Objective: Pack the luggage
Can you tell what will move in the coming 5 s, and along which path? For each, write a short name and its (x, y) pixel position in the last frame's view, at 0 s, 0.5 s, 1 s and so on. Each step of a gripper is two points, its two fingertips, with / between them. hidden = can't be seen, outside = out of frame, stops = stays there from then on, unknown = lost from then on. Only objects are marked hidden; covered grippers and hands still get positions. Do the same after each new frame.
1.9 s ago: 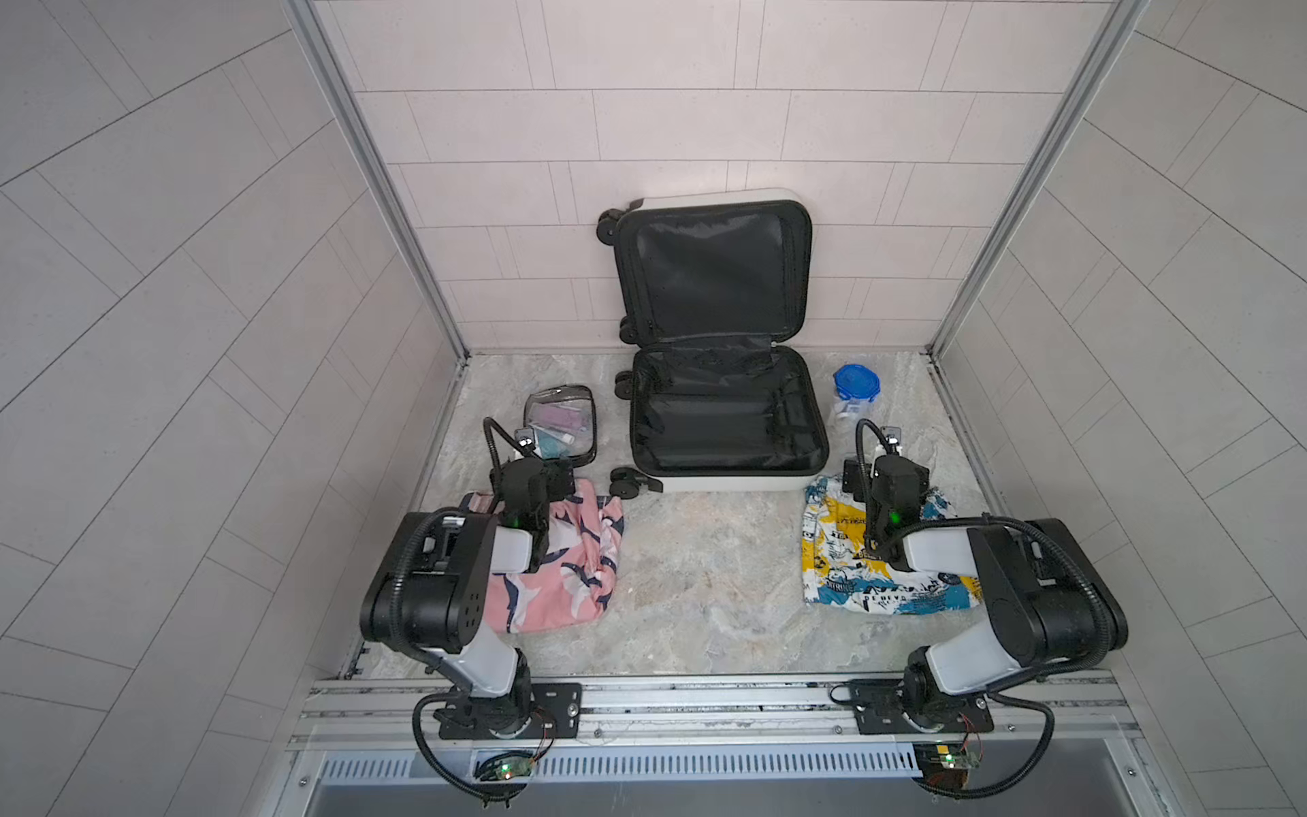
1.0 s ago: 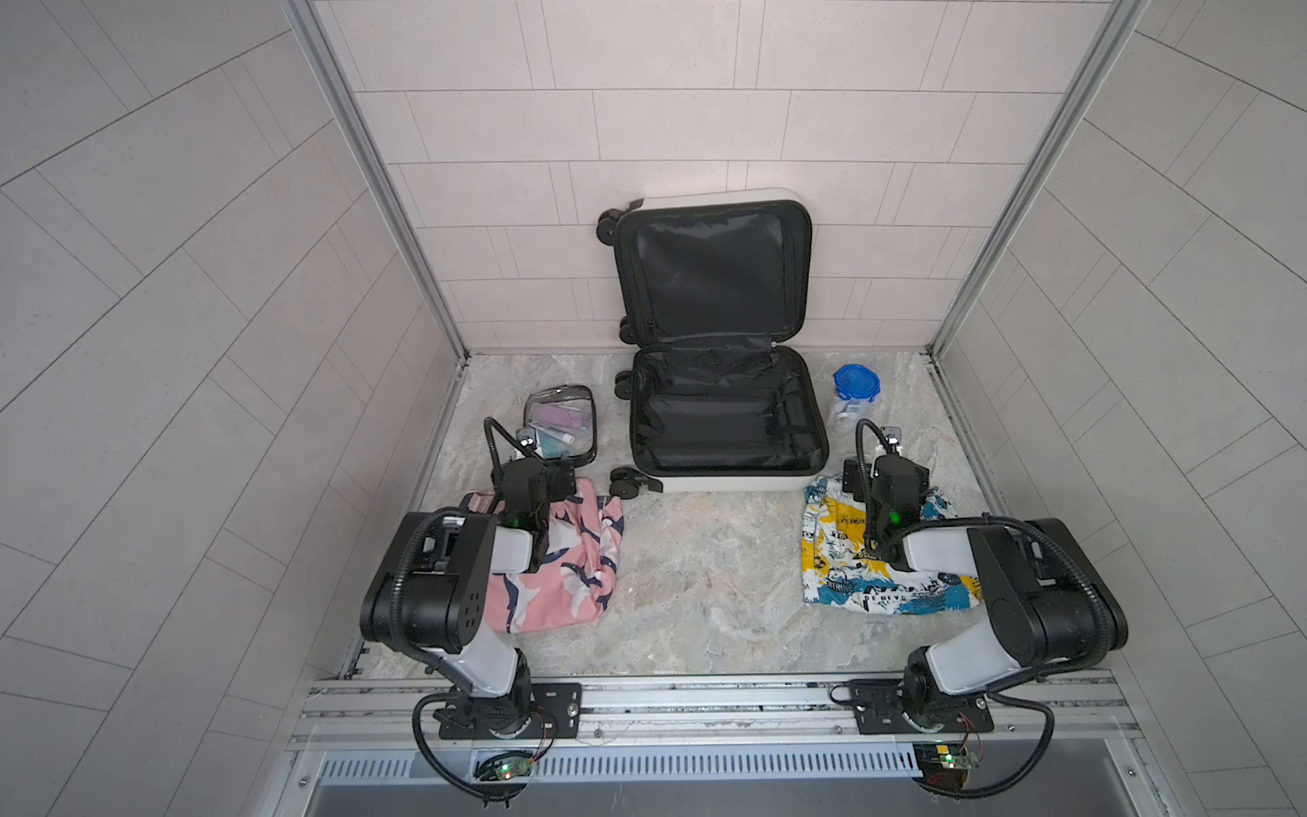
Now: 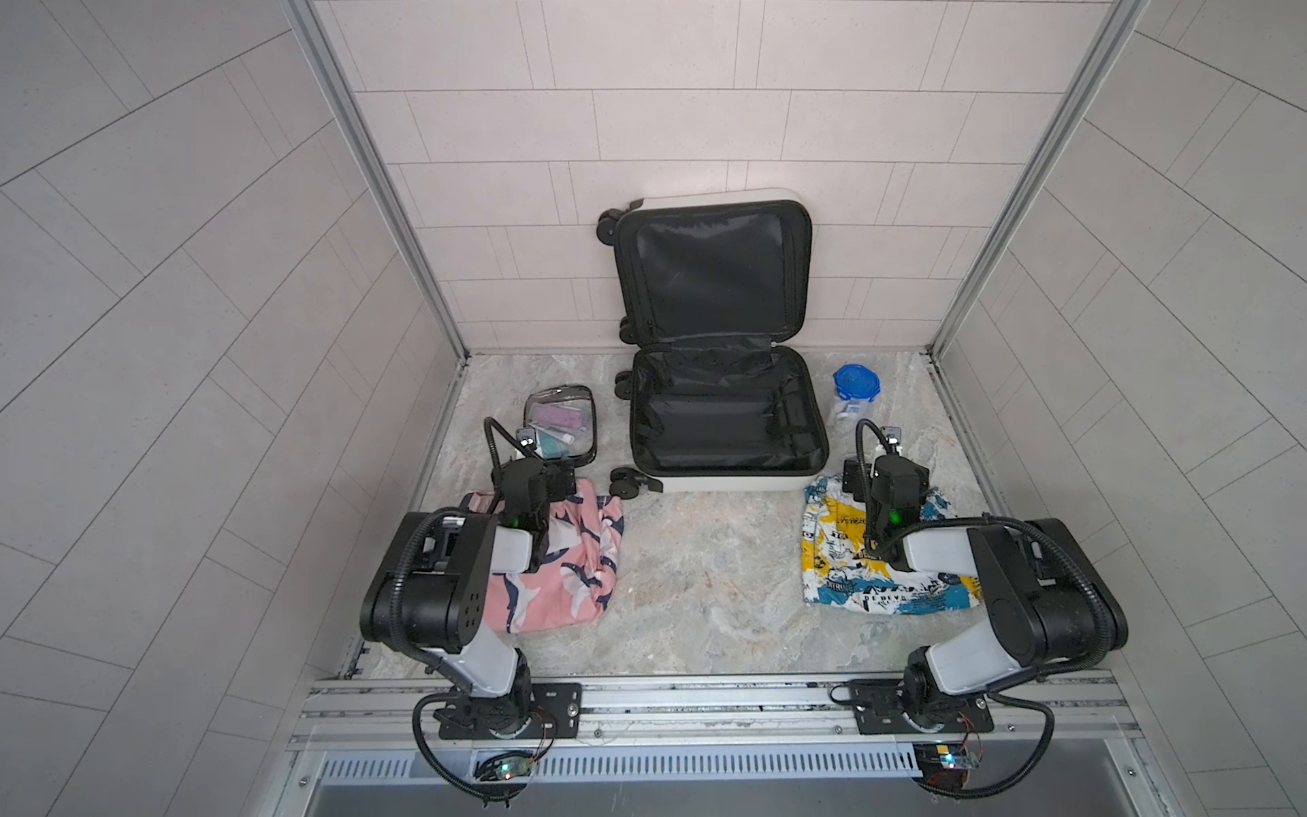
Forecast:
left gripper: (551, 474)/(572, 478) (551, 474)/(572, 478) (551, 472)/(572, 478) (547, 449)/(565, 465) (531, 392)/(551, 425) (637, 455)/(639, 488) (695, 483)/(691, 518) (724, 505)/(724, 542) (778, 519)/(780, 553) (820, 525)/(824, 554) (839, 531)/(842, 552)
right gripper: (845, 482)/(868, 474) (845, 482)/(868, 474) (845, 482)/(868, 472) (854, 482)/(872, 464) (880, 480)/(896, 451) (866, 486)/(879, 456) (864, 477)/(875, 445) (884, 475)/(896, 442) (917, 493)/(931, 464) (939, 513)/(949, 488) (943, 536)/(944, 513)

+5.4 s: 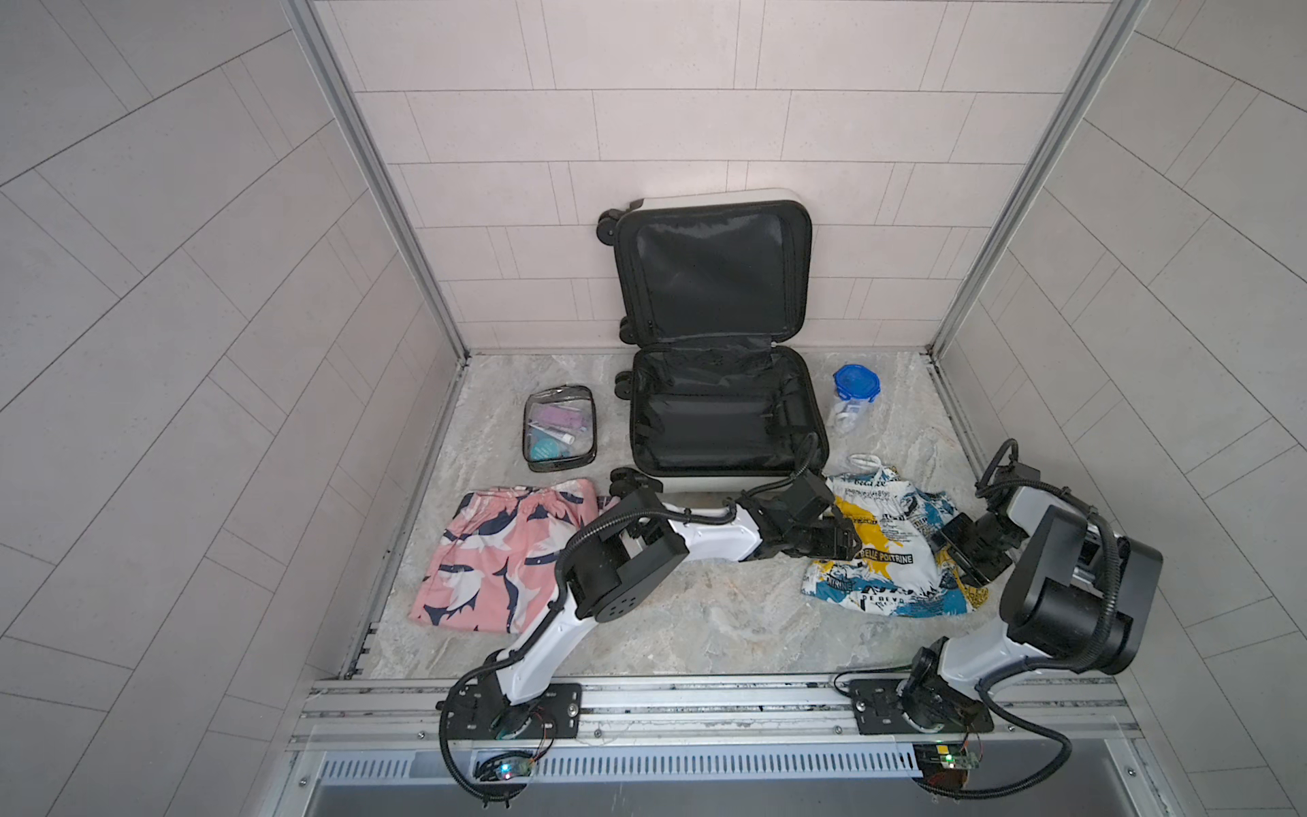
white, yellow and blue printed shorts: (890, 547) (872, 558) (847, 571) (789, 590) (780, 589) (771, 587) (767, 573) (755, 508) (734, 436) (729, 430) (725, 423)
left gripper: (854, 535)/(856, 549) (827, 546)/(828, 558) (795, 558)/(795, 568) (733, 574)/(731, 584) (731, 571)/(729, 581) (730, 568)/(728, 578) (732, 553)/(729, 563) (723, 491)/(721, 502) (702, 424)/(700, 436) (694, 413)/(692, 427) (687, 401)/(685, 418)
right gripper: (945, 554)/(939, 533) (920, 544)/(923, 519) (893, 535)/(904, 506) (854, 535)/(869, 503) (839, 549)/(850, 522) (824, 563)/(831, 542) (813, 557)/(817, 542) (796, 491)/(798, 481) (774, 420)/(776, 408) (775, 407)/(775, 393) (776, 394)/(774, 377)

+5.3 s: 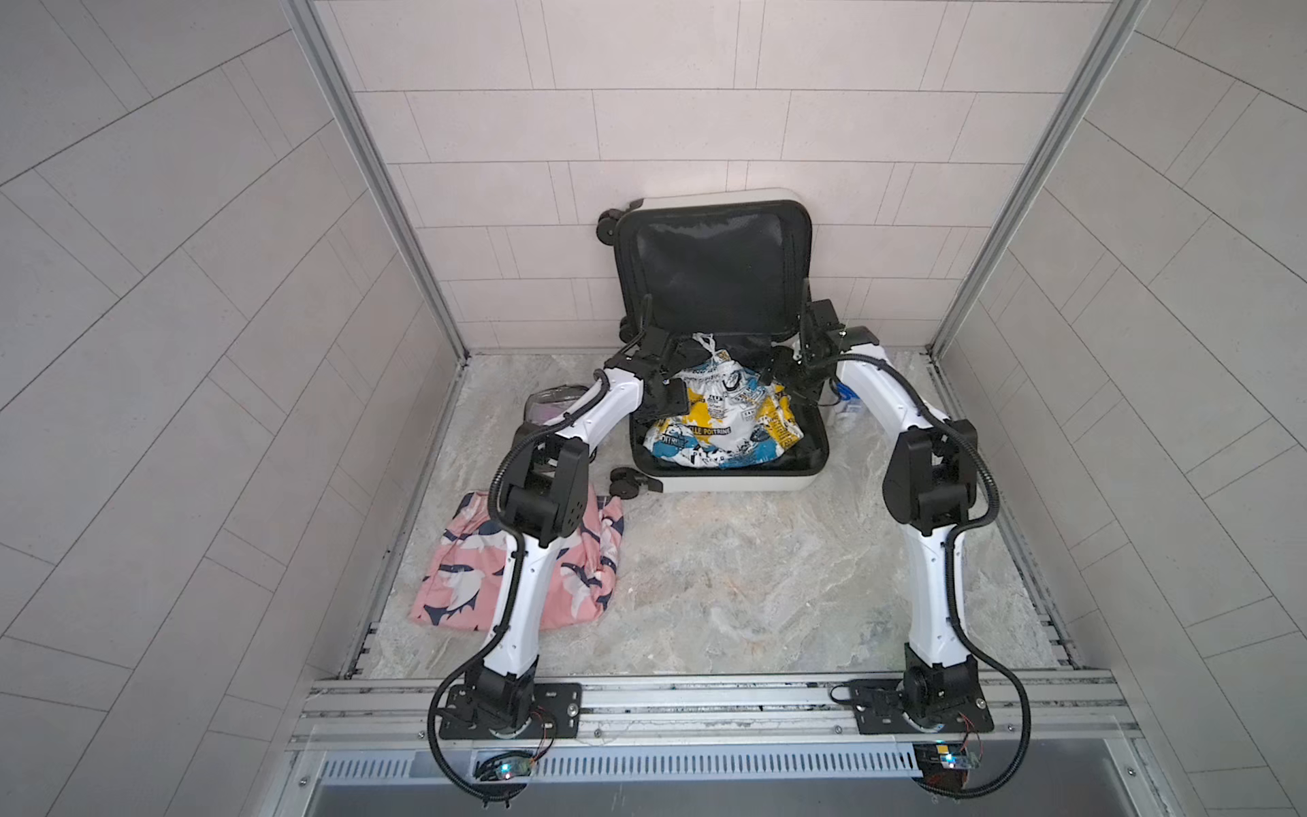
pink patterned shorts: (525, 558) (525, 558) (525, 558) (525, 558) (528, 559) (563, 567) (637, 576) (667, 574) (697, 573) (711, 572) (711, 572)
left gripper: (682, 394)/(680, 413) (662, 355)/(658, 382) (602, 460)/(600, 486) (622, 551)/(614, 575) (619, 578)/(611, 586) (647, 590)/(639, 598) (714, 593)/(706, 604) (702, 568)/(692, 588) (690, 543)/(678, 573) (647, 527)/(641, 563) (642, 532)/(638, 568)
right gripper: (776, 386)/(774, 368) (779, 376)/(777, 351) (733, 415)/(737, 382) (733, 487)/(737, 452) (750, 493)/(755, 458) (772, 494)/(780, 459) (806, 494)/(814, 461) (803, 510)/(811, 478) (800, 527)/(808, 495) (787, 547)/(795, 512) (780, 558)/(787, 525)

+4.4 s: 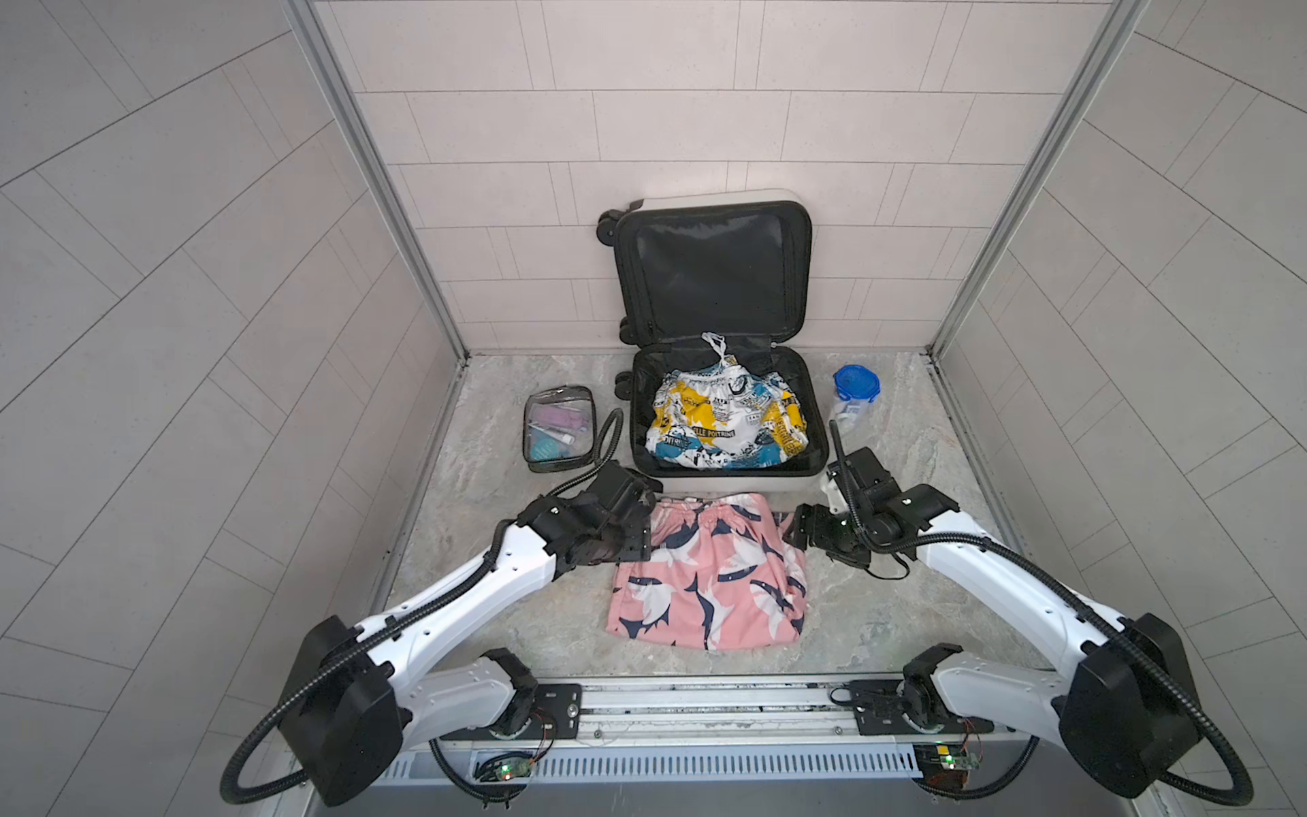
pink patterned shorts: (711, 572) (711, 572) (710, 572) (708, 573) (710, 561) (707, 529) (719, 455) (725, 406) stops
left gripper: (649, 525)/(643, 562) (641, 532)/(637, 568) (648, 535)/(644, 565) (657, 544)/(655, 560) (658, 541)/(656, 551) (653, 505)/(651, 515) (666, 433)/(664, 443) (681, 381)/(679, 391) (676, 384)/(674, 394) stops
right gripper: (788, 543)/(796, 509) (782, 557)/(788, 523) (773, 561)/(778, 531) (763, 556)/(766, 537) (758, 538)/(760, 528) (755, 505)/(757, 495) (768, 433)/(770, 423) (768, 381)/(770, 371) (756, 380)/(758, 370) (757, 387)/(761, 368) (760, 377)/(764, 357)

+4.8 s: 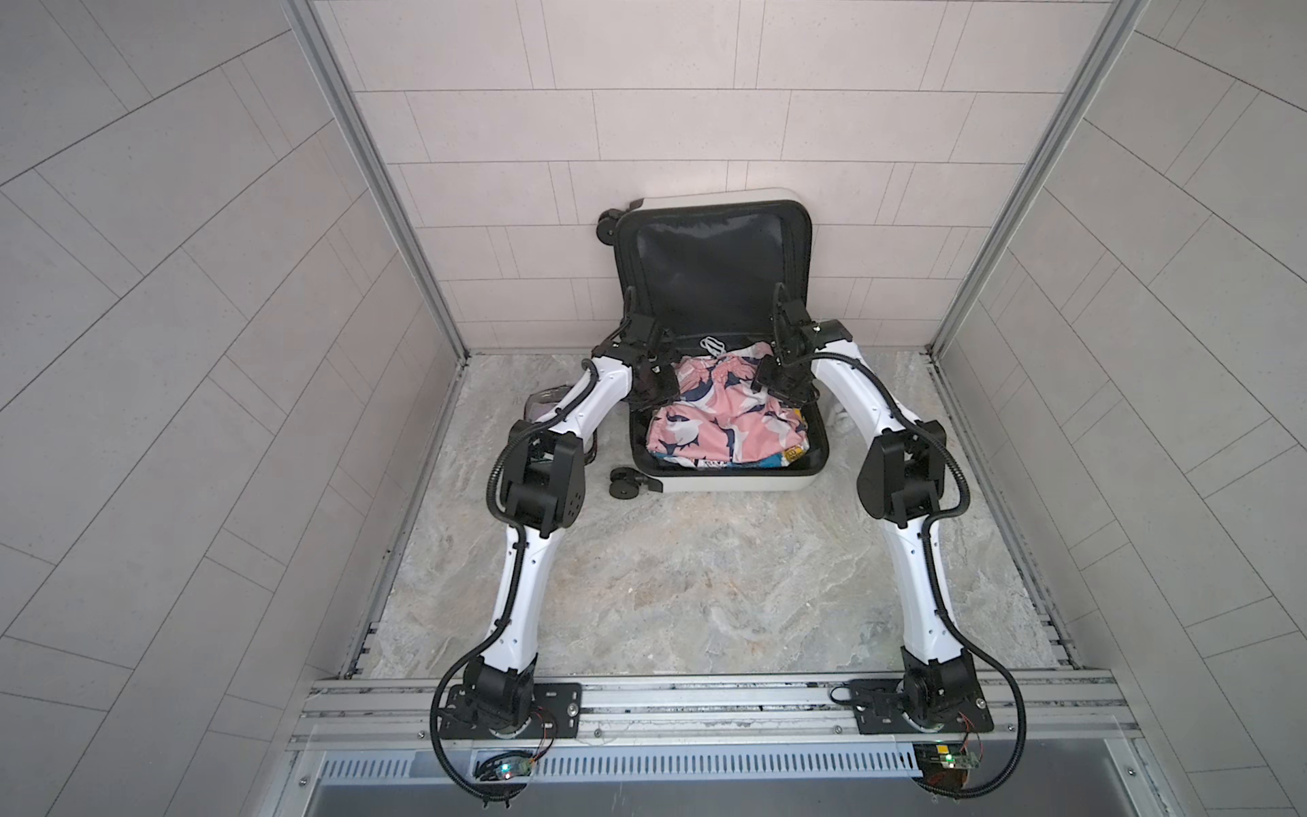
clear toiletry pouch with black trim: (560, 427) (560, 427) (560, 427) (560, 427) (560, 427) (560, 427) (560, 427) (562, 425) (556, 415) (555, 400) (597, 388)
left gripper: (678, 384)/(674, 400) (678, 382)/(674, 402) (676, 378)/(672, 401) (652, 359)/(652, 385) (579, 347)/(584, 379) (521, 394)/(522, 427) (528, 404)/(530, 433) (534, 414)/(536, 426) (533, 402)/(535, 413) (542, 378)/(544, 388) (580, 366)/(582, 377)
right gripper: (756, 388)/(760, 366) (765, 365)/(769, 346) (777, 365)/(779, 343) (766, 376)/(768, 348) (719, 412)/(722, 377) (698, 446)/(701, 411) (693, 453)/(695, 418) (691, 451)/(693, 415) (683, 438)/(686, 404) (674, 421)/(678, 385) (681, 408)/(679, 372)

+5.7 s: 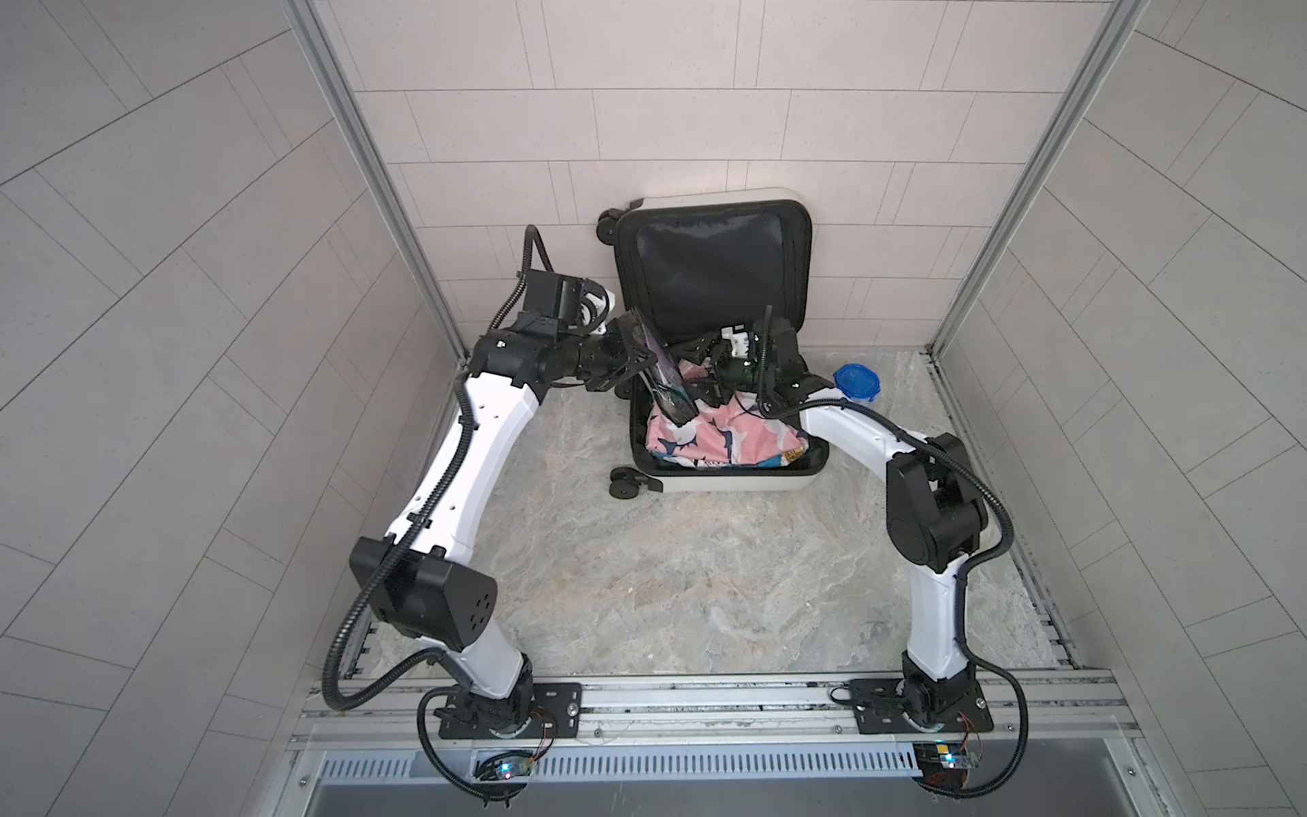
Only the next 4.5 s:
clear toiletry pouch with black trim: (658, 370) (665, 375) (704, 389) (713, 401) (699, 412) (685, 423) stops
left gripper: (635, 349)/(637, 359) (643, 359)/(645, 369) (679, 371)/(681, 381) (686, 383)/(687, 396) (672, 394)/(671, 413) (658, 406)/(655, 430) (667, 379)/(664, 409) (681, 342)/(681, 380) (741, 392)/(740, 428) (756, 404)/(754, 439)
right gripper: (690, 390)/(680, 351) (706, 381)/(701, 344) (735, 381)/(731, 343) (736, 392)/(734, 356) (717, 410)/(718, 377) (698, 427)/(702, 398) (756, 411)/(761, 380) (834, 387)/(838, 353) (841, 406)/(844, 372) (837, 394)/(841, 362)

